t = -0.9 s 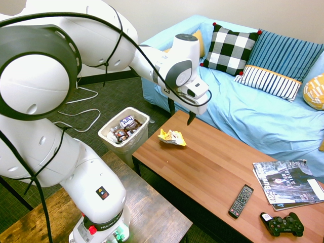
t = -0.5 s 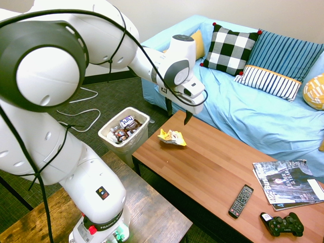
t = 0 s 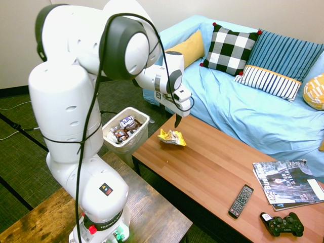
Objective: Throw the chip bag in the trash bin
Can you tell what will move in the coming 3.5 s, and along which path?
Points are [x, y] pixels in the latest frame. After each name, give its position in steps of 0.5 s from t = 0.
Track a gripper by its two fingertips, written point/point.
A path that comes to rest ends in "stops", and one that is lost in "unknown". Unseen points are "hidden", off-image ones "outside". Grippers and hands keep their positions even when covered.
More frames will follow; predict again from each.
yellow chip bag: [172, 138] [172, 138] [174, 137] [175, 135] [175, 133] [168, 127] [140, 110] [126, 110]
gripper: [176, 125]/[165, 117] [176, 138]/[165, 131] [176, 141]/[166, 134] [176, 141]/[168, 135] [174, 138]/[171, 136] [169, 131]/[168, 130] [136, 111]/[136, 111] [119, 115]/[119, 115]

